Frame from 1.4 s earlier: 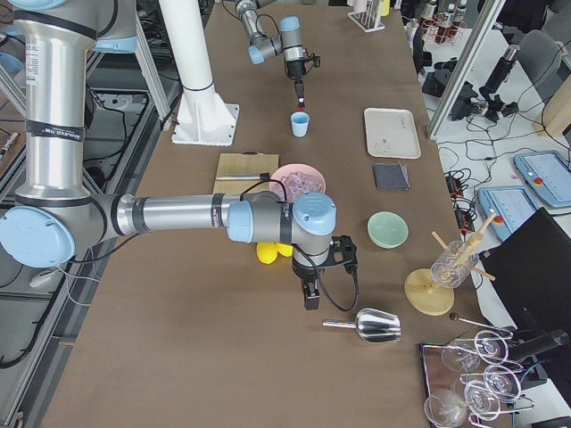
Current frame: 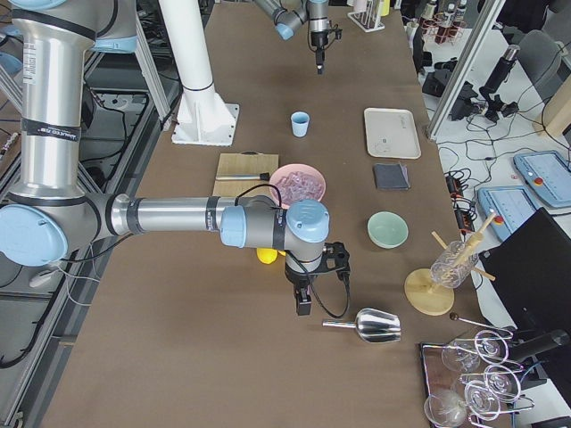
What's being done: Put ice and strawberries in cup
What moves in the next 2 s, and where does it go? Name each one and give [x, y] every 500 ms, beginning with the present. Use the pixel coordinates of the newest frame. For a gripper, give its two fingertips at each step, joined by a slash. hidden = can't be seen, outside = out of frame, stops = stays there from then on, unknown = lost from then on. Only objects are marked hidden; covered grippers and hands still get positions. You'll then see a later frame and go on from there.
robot's left gripper: [320, 72]/[318, 76] [327, 33]/[323, 38] [326, 5]/[320, 11] outside outside

